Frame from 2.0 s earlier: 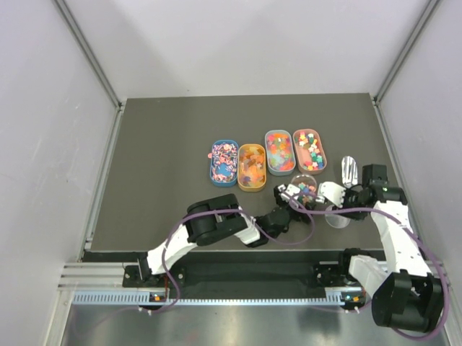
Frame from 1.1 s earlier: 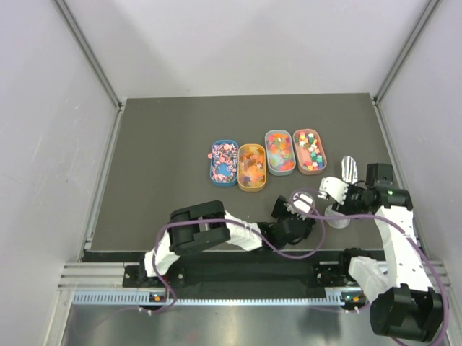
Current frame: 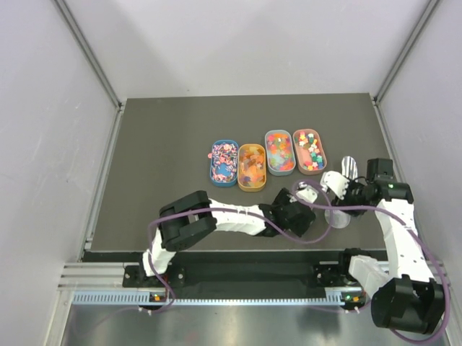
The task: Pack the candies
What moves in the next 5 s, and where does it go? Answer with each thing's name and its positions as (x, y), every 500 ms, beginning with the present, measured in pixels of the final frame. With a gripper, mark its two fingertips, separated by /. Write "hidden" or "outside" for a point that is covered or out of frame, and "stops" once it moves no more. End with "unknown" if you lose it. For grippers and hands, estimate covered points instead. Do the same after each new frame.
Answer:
round silver lid: (337, 216) (337, 216) (337, 216) (337, 216) (337, 216) hidden (337, 153) (324, 159) (308, 169) (300, 183) (294, 197)
robot's left gripper: (280, 210)/(298, 225) (244, 200)/(256, 219) (214, 185)/(228, 201) (212, 159)/(224, 169) (202, 154)/(215, 162) (198, 153)/(212, 160) (204, 157)/(215, 165) (201, 164)/(213, 169) (201, 173)/(212, 180) (194, 173)/(206, 179) (195, 173)/(206, 179)
robot's right gripper: (345, 210)/(350, 197) (341, 205)/(347, 192) (340, 200)/(347, 186) (338, 227)/(341, 212) (333, 231)/(335, 217) (333, 225)/(333, 224) (350, 172)/(351, 171) (321, 172)/(321, 171) (315, 170)/(315, 171) (308, 169)/(308, 169) (297, 192)/(297, 192)

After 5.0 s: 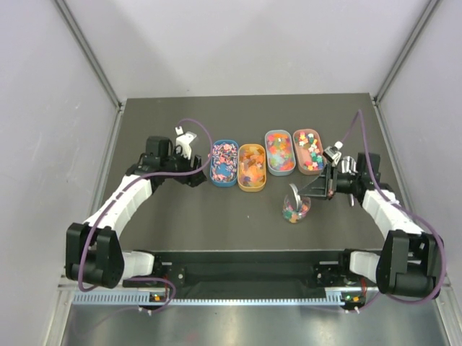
robot's left gripper: (195, 173)/(206, 179) (196, 175)/(207, 181) (196, 176)/(207, 181) (196, 175)/(207, 180) (197, 175)/(208, 180) (193, 174)/(205, 179) (194, 157)/(205, 164) (197, 159)/(208, 166) (193, 162)/(205, 169) (197, 182)/(207, 186) (207, 205)/(207, 205)
robot's right gripper: (297, 192)/(297, 192) (297, 192)/(296, 192) (301, 189)/(301, 189) (303, 190)/(303, 190) (311, 180)/(307, 192) (318, 166)/(315, 173) (344, 101)/(342, 103) (343, 47)/(350, 36) (345, 107)/(377, 101) (329, 203)/(349, 183) (321, 233)/(327, 209)

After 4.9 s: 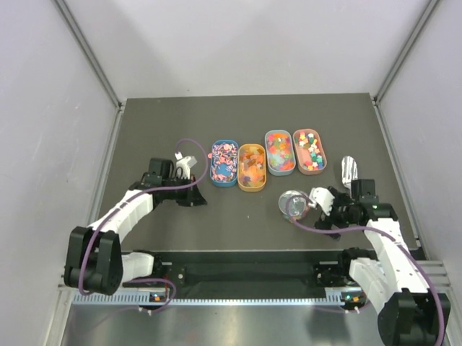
clear jar of candies: (297, 206) (297, 206) (297, 206) (296, 205) (289, 198) (284, 192) stops
round silver lid: (292, 203) (292, 203) (292, 203) (291, 201) (284, 195) (279, 190) (279, 190) (279, 191) (278, 196) stops
robot's left gripper: (207, 203)/(207, 203) (207, 201)/(207, 201) (204, 199)/(206, 199) (203, 198)/(205, 198) (203, 197)/(206, 197) (205, 196)/(208, 197) (206, 184)/(214, 186) (204, 181)/(213, 184) (200, 177)/(209, 180) stops
robot's right gripper: (322, 231)/(330, 207) (316, 229)/(315, 221) (315, 236)/(314, 236) (305, 228)/(305, 228) (296, 217)/(296, 217) (289, 209)/(289, 209) (304, 213)/(302, 202) (284, 196)/(282, 186) (279, 203)/(276, 194) (280, 206)/(278, 199) (280, 201)/(278, 194)

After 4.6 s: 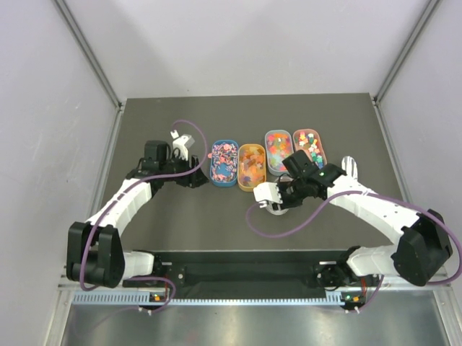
round silver lid: (276, 203) (279, 199) (282, 195) (285, 193) (288, 190) (289, 191) (289, 191) (287, 190) (287, 180) (293, 145) (285, 178)
robot's right gripper: (280, 205)/(278, 198) (280, 200)/(279, 192) (288, 189)/(288, 181) (294, 179)/(295, 171) (294, 184)/(294, 176) (297, 205)/(297, 198) (296, 203)/(295, 196) (293, 201)/(293, 197) (292, 199)/(292, 199) (297, 149)/(297, 149) (288, 176)/(288, 176)

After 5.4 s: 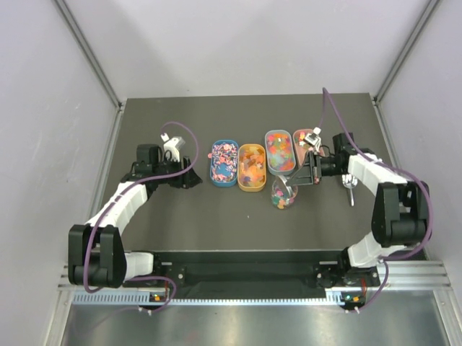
round silver lid: (284, 186) (288, 180) (289, 180) (293, 179) (300, 177) (308, 188) (309, 189) (309, 189) (309, 189) (309, 189) (311, 181)
robot's left gripper: (193, 179)/(202, 181) (192, 180)/(202, 181) (193, 180)/(202, 181) (193, 180)/(202, 182) (193, 181)/(202, 183) (190, 173)/(199, 176) (185, 151)/(195, 156) (181, 147)/(192, 151) stops
robot's right gripper: (286, 183)/(286, 183) (296, 175)/(295, 175) (300, 181)/(300, 181) (301, 188)/(302, 184) (302, 188)/(304, 184) (323, 168)/(333, 155) (320, 179)/(322, 169) (310, 188)/(309, 178) (313, 203)/(310, 195) (311, 199)/(311, 199) (326, 185)/(326, 185)

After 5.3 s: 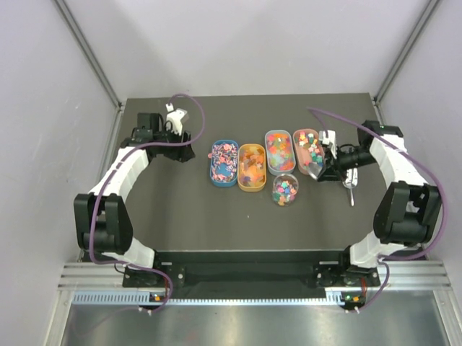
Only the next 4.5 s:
round silver lid: (313, 171) (315, 176) (317, 183) (319, 192) (321, 193) (326, 193) (326, 198) stops
robot's left gripper: (184, 152)/(194, 156) (184, 157)/(194, 161) (183, 162)/(193, 167) (183, 162)/(193, 167) (184, 163)/(194, 168) (184, 163)/(194, 168) (183, 163)/(193, 167) (180, 169)/(191, 174) (168, 170)/(180, 174) (167, 170)/(178, 174)
robot's right gripper: (317, 180)/(317, 180) (321, 164)/(321, 164) (318, 178)/(318, 178) (322, 185)/(322, 186) (324, 186)/(325, 187) (334, 186)/(335, 187) (340, 184)/(348, 169) (338, 197)/(334, 174) (335, 200)/(327, 179) (332, 208)/(322, 188)

